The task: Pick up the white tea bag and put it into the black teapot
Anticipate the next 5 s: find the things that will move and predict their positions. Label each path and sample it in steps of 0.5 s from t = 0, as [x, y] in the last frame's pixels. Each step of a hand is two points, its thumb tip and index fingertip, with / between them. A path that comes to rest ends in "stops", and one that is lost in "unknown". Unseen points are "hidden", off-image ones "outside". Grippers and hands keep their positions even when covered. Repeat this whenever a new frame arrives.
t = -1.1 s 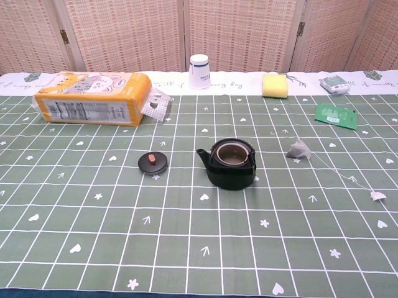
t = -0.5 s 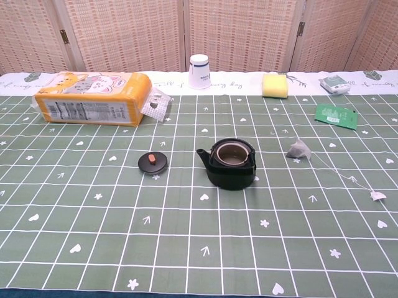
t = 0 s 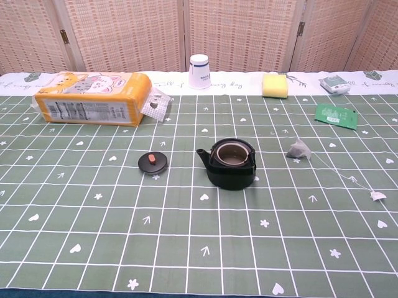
white tea bag: [299, 150] [299, 150] [299, 150] [299, 150] [299, 150] [299, 150] [299, 150] [299, 150] [299, 150] [299, 150] [300, 158]
right robot hand: outside outside outside [397, 203]/[389, 189] [392, 202]/[383, 188] [384, 202]/[377, 190] [377, 199]/[373, 191] [375, 198]/[375, 191] [373, 192]/[375, 187] [365, 163]/[369, 157] [344, 112]/[349, 106]

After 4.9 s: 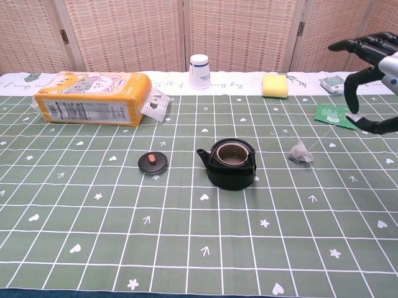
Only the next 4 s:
white tea bag: [300, 153] [297, 176] [264, 140] [235, 140] [238, 151] [233, 160] stops
right robot hand: [349, 117]/[354, 111] [323, 91]/[326, 83] [289, 63]/[291, 54] [256, 52]/[258, 43] [243, 72]/[244, 64] [251, 111]/[251, 104] [277, 157]/[279, 150] [292, 187]/[256, 143] [351, 150]/[313, 79]

